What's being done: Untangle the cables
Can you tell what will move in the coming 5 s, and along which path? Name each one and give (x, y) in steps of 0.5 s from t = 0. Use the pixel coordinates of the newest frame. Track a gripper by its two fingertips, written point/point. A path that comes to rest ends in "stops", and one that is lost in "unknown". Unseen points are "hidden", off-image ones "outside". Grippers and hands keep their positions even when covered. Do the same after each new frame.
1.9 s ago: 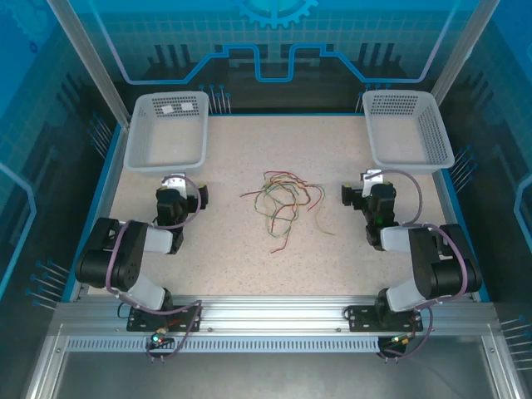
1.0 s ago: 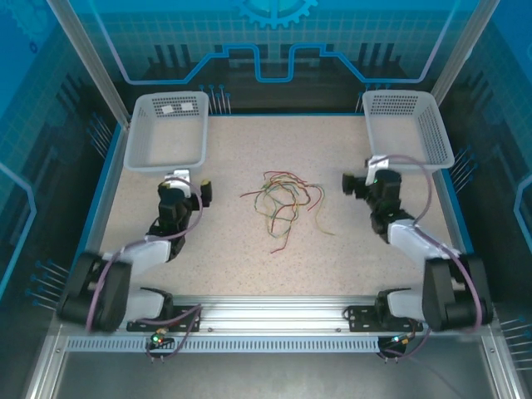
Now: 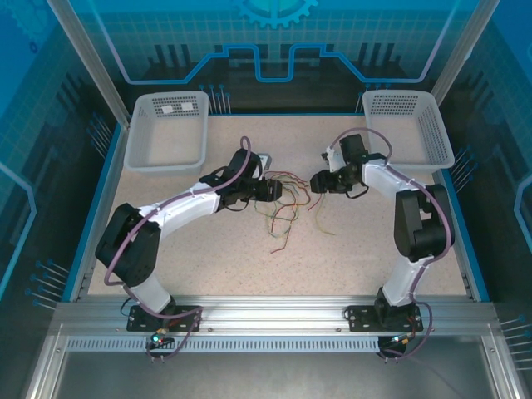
red cable: (298, 185) (304, 177) (299, 177) (301, 161) (289, 158) (277, 158) (264, 164) (263, 177) (265, 179) (271, 186) (276, 200)
yellow cable: (314, 202) (303, 201) (299, 197) (300, 185) (294, 185) (288, 188) (280, 195) (275, 204) (277, 204) (278, 204) (279, 212)
green cable: (293, 188) (300, 182) (296, 182) (301, 166) (287, 161) (274, 160) (263, 166) (262, 179) (263, 180) (271, 191) (276, 205)
red cable: (283, 211) (283, 211) (273, 213) stops
robot's left gripper: (265, 189)/(279, 190) (264, 186)/(279, 188) (255, 181)/(272, 183) (249, 168)/(265, 171) (225, 162)/(238, 162) (226, 157)/(240, 166) (230, 152)/(244, 165) (227, 149)/(239, 158) (233, 154)/(234, 154) (255, 159)/(256, 160) (271, 176)/(271, 177)
robot's right gripper: (312, 189)/(324, 189) (312, 191)/(314, 191) (313, 183)/(313, 183) (319, 165)/(319, 165) (307, 176)/(307, 176) (302, 174)/(302, 174) (292, 184)/(292, 184) (289, 194)/(289, 194) (292, 194)/(292, 194) (291, 197)/(301, 180) (285, 191)/(294, 169)

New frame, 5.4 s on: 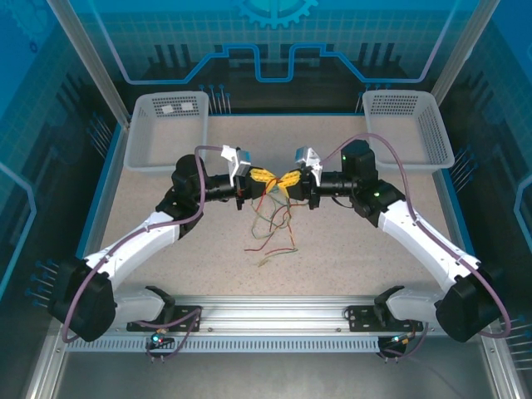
red cable: (280, 213) (294, 193) (312, 171) (321, 156) (309, 162) (297, 168) (295, 165) (293, 167) stops
yellow cable: (279, 219) (281, 200) (283, 181) (285, 169) (283, 175) (281, 182) (280, 186) (276, 187) (274, 187) stops
green cable: (280, 218) (299, 204) (322, 190) (336, 181) (324, 182) (312, 183) (310, 181) stops
robot's left gripper: (275, 179)/(275, 180) (260, 163)/(261, 164) (240, 159)/(240, 159) (229, 163)/(230, 164) (225, 163)/(226, 164) (251, 174)/(252, 175) (243, 167)/(257, 183) (211, 150)/(227, 161) (255, 163)/(265, 179) (273, 156)/(280, 171) (268, 157)/(275, 176)
robot's right gripper: (279, 185)/(280, 184) (293, 166)/(293, 166) (328, 153)/(329, 153) (347, 156)/(347, 156) (351, 161)/(351, 161) (318, 162)/(319, 162) (314, 159)/(315, 159) (313, 165)/(313, 165) (311, 165)/(311, 165) (309, 166)/(309, 166) (313, 160)/(313, 160)

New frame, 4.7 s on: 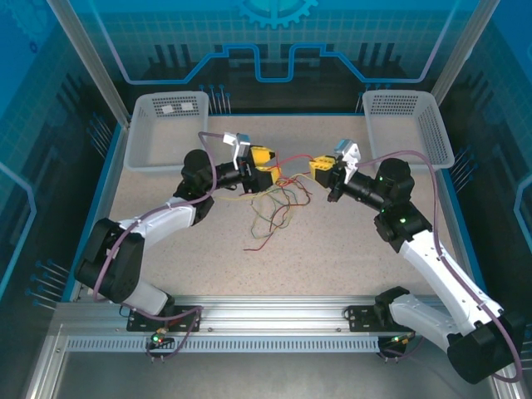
red cable: (290, 168) (289, 168) (287, 168) (286, 169) (285, 168) (281, 156) (278, 145) (270, 139) (269, 137) (268, 140) (244, 151)
yellow cable: (271, 186) (271, 185) (271, 185) (274, 183) (279, 181) (288, 178) (297, 175) (293, 147) (295, 150) (295, 151) (262, 142)
green cable: (307, 181) (306, 182) (304, 182) (303, 183) (300, 183) (293, 178) (285, 173) (280, 170) (277, 168) (281, 166) (285, 166)
robot's left gripper: (274, 155)/(280, 170) (270, 159)/(278, 179) (280, 159)/(286, 178) (282, 156)/(285, 164) (281, 159)/(284, 164) (282, 155)/(282, 156) (264, 131)/(265, 131) (260, 134)/(261, 134) (263, 132)/(263, 132) (264, 132)/(264, 132) (225, 137)/(225, 137)
robot's right gripper: (312, 163)/(312, 162) (312, 160)/(312, 160) (310, 163)/(310, 162) (308, 167)/(308, 166) (310, 170)/(310, 170) (307, 161)/(315, 154) (334, 145)/(365, 134) (332, 170)/(355, 157) (291, 182)/(312, 167) (272, 155)/(284, 147) (280, 158)/(280, 157)

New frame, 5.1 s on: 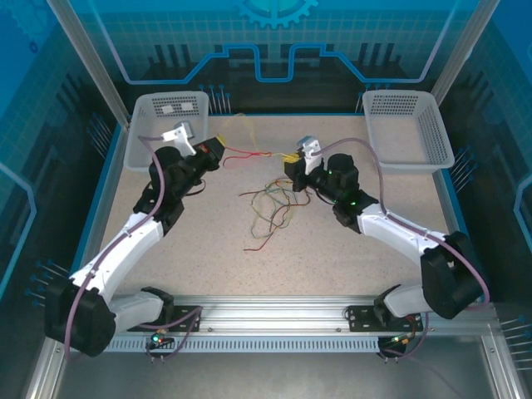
red cable: (239, 154) (213, 144) (183, 142) (181, 140) (177, 136) (173, 138) (174, 146) stops
yellow cable: (254, 140) (270, 155) (332, 123) (346, 120) (354, 118) (376, 121) (402, 130) (412, 132) (417, 128) (417, 127) (419, 138)
green cable: (285, 165) (312, 165) (349, 158) (358, 160) (362, 164) (374, 163) (388, 159) (398, 157) (398, 149) (396, 148) (401, 153)
robot's left gripper: (220, 138)/(220, 138) (192, 140)/(192, 140) (158, 143)/(158, 143) (167, 147)/(167, 147) (153, 131)/(153, 131) (152, 143)/(165, 131) (190, 130)/(208, 121) (214, 160)/(233, 156) (217, 162)/(236, 157) stops
robot's right gripper: (285, 158)/(285, 158) (320, 160)/(320, 159) (358, 159)/(359, 159) (358, 160)/(359, 160) (362, 159)/(362, 159) (377, 143)/(378, 143) (394, 135)/(395, 135) (410, 139)/(411, 139) (412, 133)/(412, 133) (415, 131)/(415, 132) (415, 137)/(419, 148)

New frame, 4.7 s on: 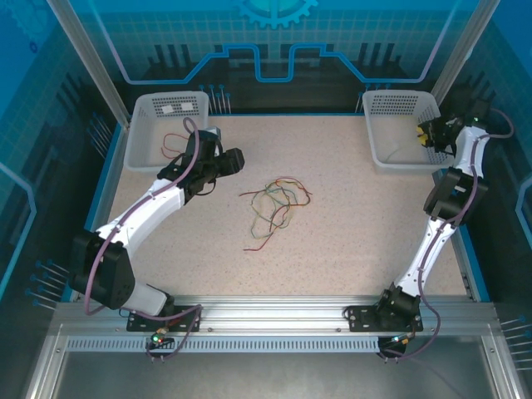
yellow cable: (418, 131) (419, 144) stops
red cable: (270, 213) (270, 213) (270, 213) (270, 213) (270, 213) (270, 213) (269, 212) (267, 211) (260, 218) (248, 230) (247, 226)
yellow cable: (271, 209) (271, 209) (271, 209) (271, 209) (271, 209) (270, 209) (268, 209) (266, 208) (257, 214) (242, 224) (239, 222)
green cable: (269, 213) (269, 213) (269, 213) (269, 213) (269, 213) (268, 212) (266, 212) (264, 211) (256, 216) (243, 226) (241, 225)
robot's left gripper: (220, 162)/(238, 158) (221, 163)/(240, 158) (222, 163)/(241, 158) (243, 180)/(260, 178) (260, 202)/(275, 202) (261, 199)/(267, 199) (249, 188)/(256, 188) (247, 191)/(255, 191) (244, 190)/(253, 190) (230, 186)/(240, 186) (222, 188)/(235, 186)
robot's right gripper: (415, 130)/(417, 136) (419, 135)/(427, 147) (398, 145)/(424, 159) (307, 176)/(325, 174) (289, 198)/(305, 192) (288, 182)/(306, 176) (282, 186)/(294, 180) (281, 192)/(291, 187) (283, 180)/(283, 180) (248, 191)/(248, 191) (246, 189)/(262, 180)

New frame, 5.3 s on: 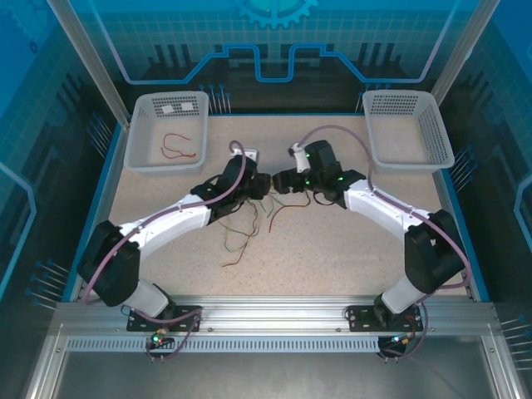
red cable: (287, 197) (287, 197) (290, 192) (294, 187) (298, 177) (292, 163) (282, 159) (274, 160) (274, 160) (288, 157) (283, 173)
yellow cable: (286, 195) (286, 195) (291, 188) (296, 182) (301, 172) (297, 158) (286, 153) (276, 154) (277, 154) (291, 151) (285, 167)
green cable: (287, 199) (287, 199) (292, 193) (297, 187) (303, 177) (299, 165) (289, 162) (280, 164) (281, 164) (295, 161) (290, 177)
robot's left gripper: (249, 178)/(264, 179) (256, 183)/(271, 185) (253, 187)/(268, 189) (251, 187)/(266, 190) (252, 180)/(267, 182) (249, 178)/(268, 180) (258, 173)/(271, 178) (246, 172)/(255, 175) (247, 169)/(255, 173) (240, 168)/(251, 177) (234, 169)/(251, 189)
robot's right gripper: (275, 180)/(295, 174) (304, 198)/(322, 199) (304, 197)/(315, 196) (310, 197)/(311, 197) (326, 174)/(326, 174) (327, 165)/(327, 165) (307, 162)/(308, 162) (304, 163)/(304, 163) (305, 164)/(305, 164) (319, 161)/(320, 160) (314, 168)/(314, 167)

